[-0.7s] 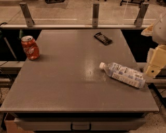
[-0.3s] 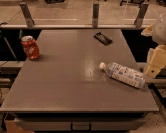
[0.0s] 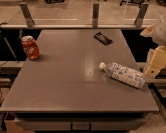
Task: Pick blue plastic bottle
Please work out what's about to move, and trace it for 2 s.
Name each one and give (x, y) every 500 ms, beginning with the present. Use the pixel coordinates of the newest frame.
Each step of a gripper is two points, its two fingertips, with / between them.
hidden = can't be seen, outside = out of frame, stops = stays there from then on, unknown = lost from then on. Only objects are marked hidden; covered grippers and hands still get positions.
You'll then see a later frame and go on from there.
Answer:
clear plastic bottle with blue label: (125, 75) (125, 75) (125, 75) (124, 74) (121, 71)
robot gripper: (146, 79)/(141, 35) (134, 83)/(131, 43) (126, 86)/(124, 52) (121, 85)/(120, 60) (118, 77)/(117, 64)

